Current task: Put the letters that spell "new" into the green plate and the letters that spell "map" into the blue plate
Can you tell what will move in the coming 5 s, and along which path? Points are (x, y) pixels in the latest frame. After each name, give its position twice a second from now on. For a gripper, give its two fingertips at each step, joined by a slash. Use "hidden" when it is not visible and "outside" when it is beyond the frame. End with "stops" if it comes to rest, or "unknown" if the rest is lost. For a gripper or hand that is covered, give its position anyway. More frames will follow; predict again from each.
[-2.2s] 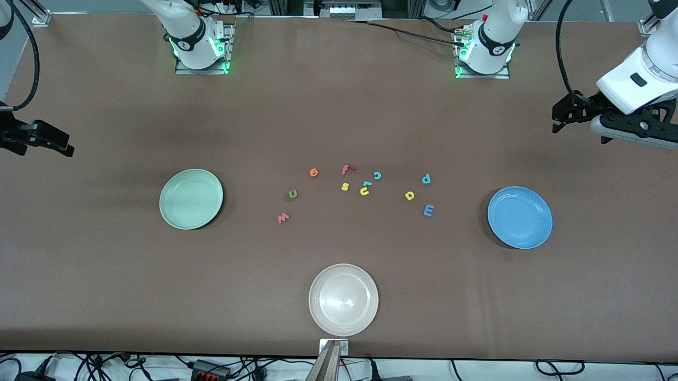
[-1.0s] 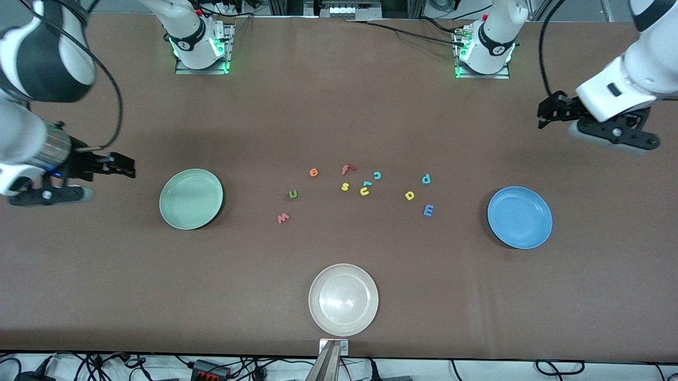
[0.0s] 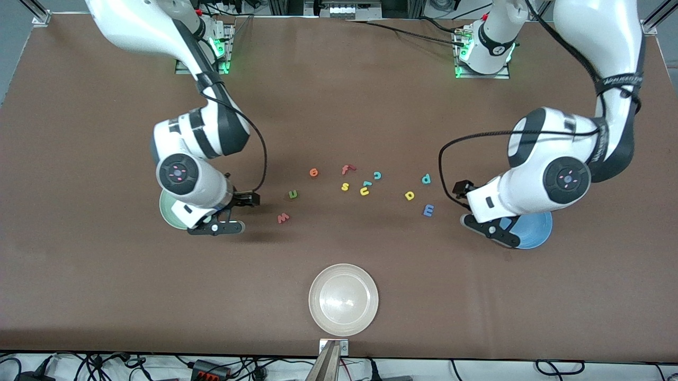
robot's left gripper: (459, 195)/(490, 209) (435, 208)/(463, 218) (421, 205)/(448, 214) (419, 207)/(442, 213) (420, 210)/(428, 212) (433, 212)/(440, 214) (487, 212)/(495, 215) (502, 214)/(510, 217) (493, 212)/(513, 219) (445, 200)/(474, 201) (395, 195)/(421, 187)
robot's right gripper: (219, 205)/(250, 204) (250, 204)/(275, 217) (268, 207)/(286, 224) (271, 209)/(286, 224) (277, 207)/(290, 220) (278, 208)/(288, 220) (280, 211)/(286, 218) (276, 211)/(282, 216) (241, 196)/(249, 200) (201, 182)/(209, 185) (189, 189)/(198, 191)

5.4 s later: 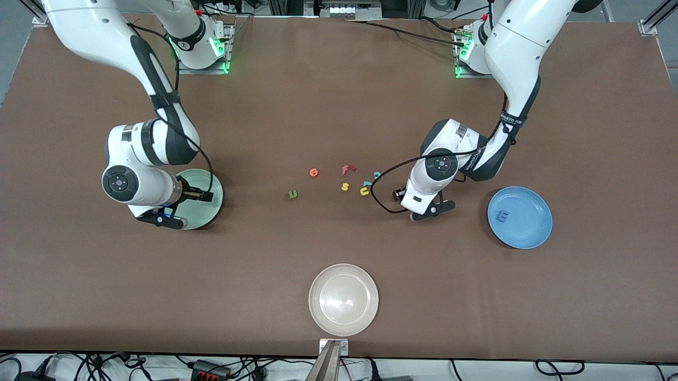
robot's left gripper: (400, 198)/(421, 190) (403, 197)/(415, 193) (406, 197)/(414, 195) (446, 198)/(455, 197) (503, 202)/(512, 203) (516, 206)/(524, 208) (509, 205)/(529, 210) (466, 191)/(494, 192) (424, 179)/(449, 180) (413, 180)/(435, 181) (416, 179)/(432, 180)
robot's right gripper: (182, 190)/(207, 196) (231, 189)/(260, 188) (268, 199)/(293, 194) (279, 198)/(300, 193) (283, 197)/(301, 193) (284, 198)/(301, 194) (289, 197)/(296, 196) (242, 204)/(250, 203) (201, 197)/(209, 195) (205, 194)/(212, 193) (194, 196)/(214, 193)

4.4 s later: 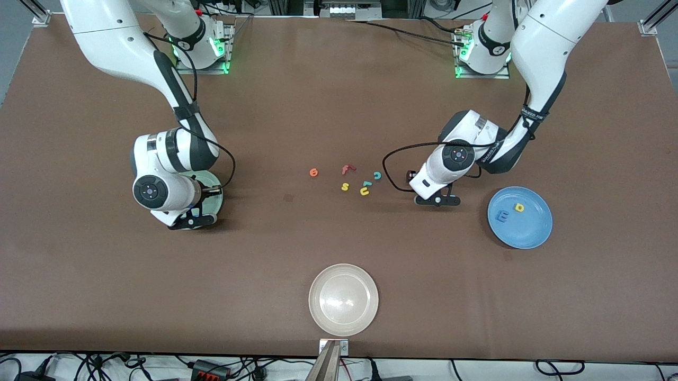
robot's left gripper: (414, 181)/(436, 181) (414, 179)/(433, 179) (423, 181)/(430, 181) (465, 194)/(473, 194) (514, 211)/(523, 214) (516, 220)/(524, 223) (509, 217)/(535, 226) (501, 202)/(532, 209) (497, 176)/(534, 182) (526, 153)/(566, 159) (553, 135)/(594, 141)
robot's right gripper: (204, 194)/(212, 193) (197, 195)/(213, 193) (185, 202)/(216, 197) (237, 193)/(267, 184) (288, 181)/(315, 174) (295, 179)/(318, 174) (303, 172)/(326, 170) (305, 171)/(324, 170) (306, 173)/(321, 172) stops

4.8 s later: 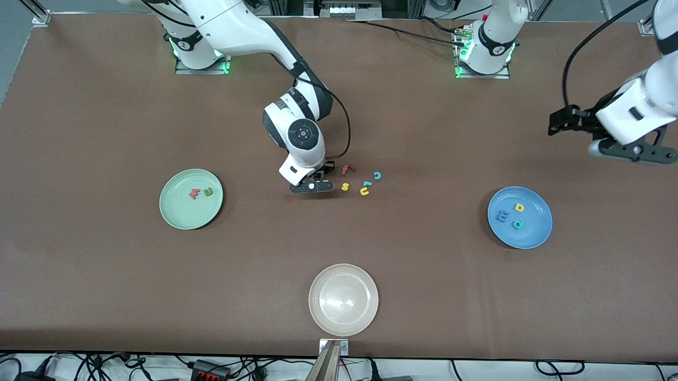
robot's right gripper: (309, 175)/(319, 174) (297, 184)/(305, 183) (216, 202)/(225, 201) (179, 201)/(187, 199) (170, 201)/(178, 199) (164, 204)/(185, 199) (124, 200)/(157, 195) (85, 183)/(123, 182) (49, 174)/(89, 175) (35, 166)/(75, 167) (32, 148)/(73, 149)

